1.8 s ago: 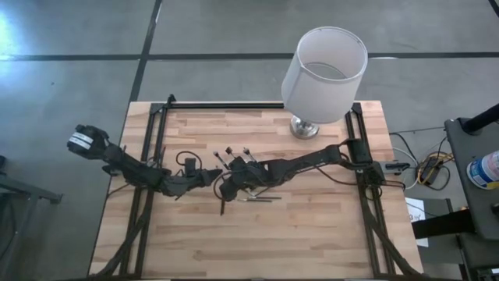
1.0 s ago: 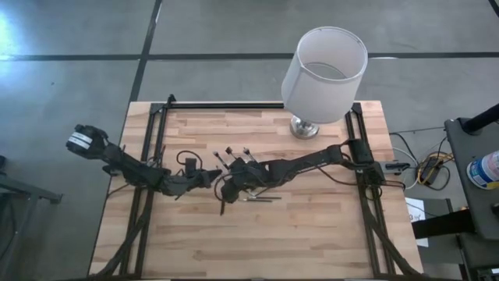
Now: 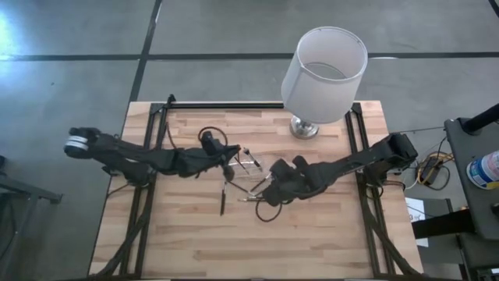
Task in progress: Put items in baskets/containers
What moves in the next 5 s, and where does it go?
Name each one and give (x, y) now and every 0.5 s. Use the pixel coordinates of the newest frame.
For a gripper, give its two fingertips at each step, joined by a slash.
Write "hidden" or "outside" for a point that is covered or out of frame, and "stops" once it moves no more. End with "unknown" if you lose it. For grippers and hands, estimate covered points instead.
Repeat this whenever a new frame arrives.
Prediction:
robot's left gripper: (239, 147)/(240, 147) (243, 152)/(243, 152) (241, 149)/(245, 156) (215, 177)/(220, 182) (212, 192)/(217, 198) (214, 191)/(219, 196) (213, 190)/(218, 195) (212, 190)/(218, 195) (214, 182)/(220, 186) (225, 178)/(230, 183) (235, 176)/(238, 179)
robot's right gripper: (273, 178)/(276, 175) (275, 181)/(278, 178) (275, 181)/(278, 178) (273, 196)/(274, 194) (279, 191)/(279, 188) (279, 183)/(278, 180) (279, 186)/(278, 183) (281, 189)/(281, 188) (279, 188)/(279, 187) (274, 185)/(274, 185) (272, 176)/(272, 176)

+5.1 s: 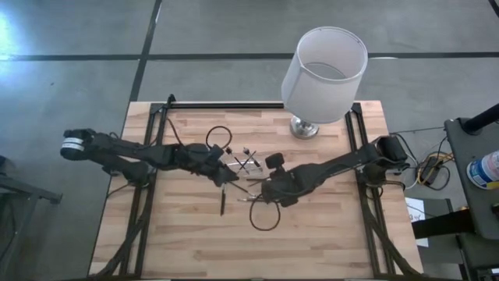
thin black makeup brush: (260, 180) (255, 179) (249, 177) (246, 180) (244, 182) (242, 183) (240, 181) (239, 172) (239, 160) (239, 148) (237, 148)
robot's left gripper: (236, 174)/(239, 177) (235, 174)/(237, 177) (236, 174)/(238, 175) (240, 176)/(241, 177) (245, 175)/(246, 175) (244, 180)/(245, 180) (244, 181)/(244, 181) (246, 177)/(246, 177) (250, 159)/(250, 159) (244, 153)/(244, 154) (236, 153)/(236, 153)
robot's right gripper: (272, 177)/(272, 177) (265, 173)/(265, 173) (261, 170)/(260, 170) (258, 170)/(258, 170) (254, 173)/(254, 173) (249, 171)/(249, 171) (250, 169)/(250, 169) (251, 166)/(251, 166) (259, 155)/(262, 151) (243, 152)/(245, 149) (235, 147)/(240, 143)

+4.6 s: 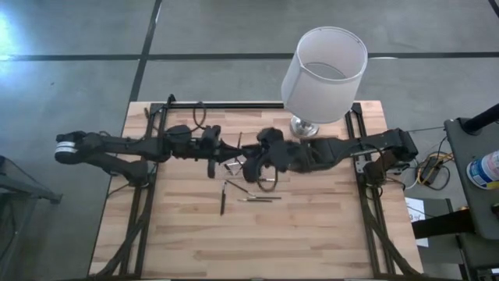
robot's right gripper: (239, 150)/(241, 148) (235, 145)/(241, 141) (231, 147)/(237, 142) (233, 145)/(235, 144) (233, 145)/(234, 144) (230, 146)/(235, 143) (232, 145)/(238, 141) (232, 143)/(236, 140) (229, 143)/(233, 141) (233, 140)/(235, 139) (239, 137)/(240, 137)

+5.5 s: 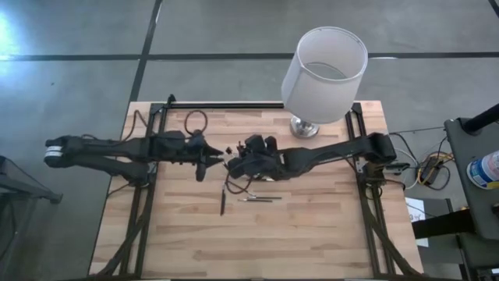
long dark makeup brush: (264, 197) (264, 197) (264, 197) (264, 197) hidden (264, 197) (264, 197) (264, 197) (261, 195) (253, 190) (238, 181)
robot's left gripper: (223, 154)/(224, 159) (212, 145)/(214, 150) (207, 151)/(209, 155) (204, 160)/(206, 165) (204, 183)/(206, 186) (205, 188)/(206, 190) (205, 184)/(207, 187) (205, 182)/(207, 185) (206, 182)/(208, 184) (206, 181)/(208, 184) (212, 170)/(213, 175)
robot's right gripper: (239, 147)/(239, 147) (239, 151)/(240, 151) (237, 158)/(240, 156) (249, 186)/(252, 179) (270, 202)/(272, 195) (277, 200)/(276, 194) (274, 201)/(274, 196) (276, 201)/(276, 198) (275, 199)/(275, 198) (259, 193)/(259, 193) (240, 182)/(240, 182)

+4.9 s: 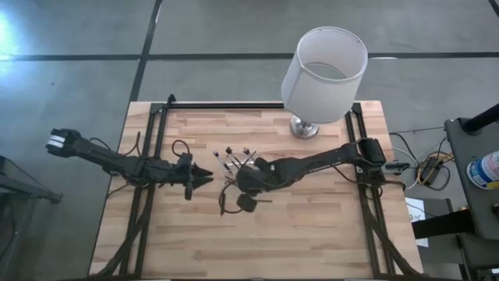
long dark makeup brush: (240, 183) (229, 175) (225, 174) (226, 173) (228, 170) (230, 166) stops
robot's left gripper: (212, 174)/(213, 179) (212, 161)/(213, 165) (214, 157)/(215, 161) (215, 157)/(215, 158) (216, 150)/(216, 151) (223, 154)/(223, 155) (224, 154)/(226, 158) (217, 157)/(219, 163) (206, 162)/(208, 168) (204, 159)/(207, 164) (204, 158)/(207, 163)
robot's right gripper: (242, 186)/(242, 186) (231, 178)/(231, 178) (226, 177)/(226, 177) (225, 172)/(225, 172) (238, 163)/(241, 160) (241, 164)/(245, 161) (242, 165)/(245, 161) (270, 180)/(271, 176) (276, 185)/(276, 179) (269, 179)/(270, 177) (269, 182)/(270, 178)

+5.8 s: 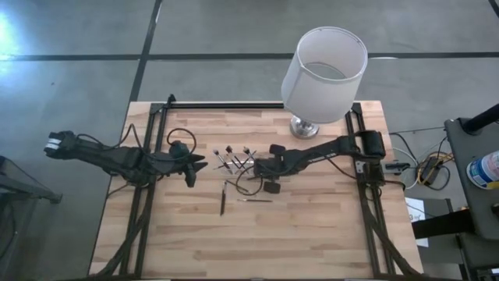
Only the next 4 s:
black makeup brush with silver band: (262, 177) (263, 181) (263, 183) (263, 184) (263, 184) (260, 184) (262, 187) stops
robot's left gripper: (204, 158)/(207, 162) (204, 157)/(207, 162) (204, 157)/(207, 162) (204, 158)/(207, 163) (204, 158)/(207, 163) (204, 158)/(207, 162) (216, 176)/(216, 183) (233, 183)/(232, 190) (250, 176)/(248, 183)
robot's right gripper: (268, 171)/(268, 169) (268, 185)/(268, 182) (270, 189)/(271, 188) (272, 193)/(272, 193) (273, 194)/(273, 194) (270, 195)/(270, 195) (275, 196)/(276, 196) stops

